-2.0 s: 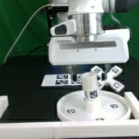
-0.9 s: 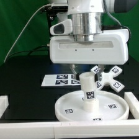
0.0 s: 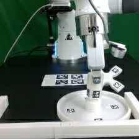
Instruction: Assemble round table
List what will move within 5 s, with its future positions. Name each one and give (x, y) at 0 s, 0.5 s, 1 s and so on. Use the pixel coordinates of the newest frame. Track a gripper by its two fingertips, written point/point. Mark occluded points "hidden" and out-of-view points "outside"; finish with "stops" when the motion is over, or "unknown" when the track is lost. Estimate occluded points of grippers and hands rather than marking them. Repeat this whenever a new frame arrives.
white cylindrical table leg: (95, 87) (94, 87) (93, 88) (92, 88) stops
gripper: (96, 79)/(97, 82) (89, 79)/(104, 82) (83, 82)/(105, 83) (78, 83)/(103, 84) (84, 83)/(98, 84) (91, 82)/(95, 85) (89, 81)/(93, 86) (81, 81)/(97, 85) (77, 82)/(101, 82) (76, 80)/(100, 79) (81, 81)/(104, 79)

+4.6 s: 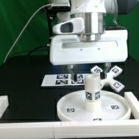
white cylindrical table leg: (92, 89) (92, 89) (92, 89) (95, 88) (96, 88) (93, 89) (93, 89) (91, 89) (92, 89) (92, 89) (94, 90)
gripper: (76, 80)/(100, 79) (80, 81)/(104, 79) (84, 80)/(99, 80) (84, 79)/(98, 81) (89, 78)/(95, 81) (86, 78)/(103, 81) (84, 80)/(108, 82) (84, 84)/(99, 85) (85, 84)/(98, 86) (88, 84)/(94, 87) (95, 84)/(92, 87)

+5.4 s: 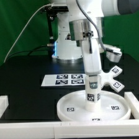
gripper: (92, 81)/(94, 87) (88, 82)/(100, 87) (86, 83)/(108, 85) (80, 85)/(104, 83) (78, 86)/(100, 83) (82, 85)/(101, 83) (84, 84)/(99, 84) (86, 83)/(99, 86) (87, 82)/(96, 86) (92, 82)/(92, 86) (94, 82)/(91, 86)

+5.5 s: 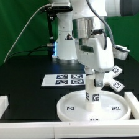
white cylindrical table leg: (93, 90) (93, 90) (93, 90) (93, 89) (93, 88) (93, 87) (92, 86) (92, 86) stops
white round tabletop: (94, 108) (94, 108) (94, 108) (94, 107) (93, 106) (93, 104) (93, 104) (93, 104) (93, 104) (93, 104) (91, 104)
gripper: (90, 81)/(98, 86) (85, 82)/(104, 85) (83, 82)/(106, 84) (86, 84)/(108, 82) (86, 86)/(105, 82) (88, 85)/(104, 84) (93, 87)/(94, 87) (94, 79)/(94, 79) (85, 77)/(101, 76) (79, 80)/(102, 79) (82, 81)/(98, 80)

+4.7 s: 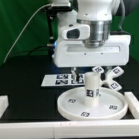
white cylindrical table leg: (92, 86) (90, 86) (89, 87) (89, 88) (89, 89) stops
white round tabletop: (93, 104) (91, 104) (90, 104) (90, 106) (90, 107) stops
gripper: (79, 81)/(101, 80) (83, 81)/(97, 80) (83, 80)/(97, 82) (84, 82)/(96, 85) (86, 82)/(96, 86) (91, 83)/(93, 87) (86, 81)/(96, 87) (82, 82)/(100, 86) (79, 84)/(103, 85) (79, 84)/(102, 82) (78, 87)/(101, 84)

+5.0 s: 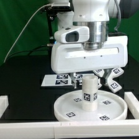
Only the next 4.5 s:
white round tabletop: (91, 108) (90, 108) (91, 108) (91, 108) (92, 108) (93, 108) stops
gripper: (78, 87)/(101, 84) (82, 86)/(97, 85) (83, 86)/(98, 87) (83, 86)/(98, 87) (83, 86)/(99, 87) (87, 85)/(97, 88) (89, 84)/(96, 89) (92, 69)/(105, 72) (93, 67)/(107, 70) (97, 63)/(117, 63)

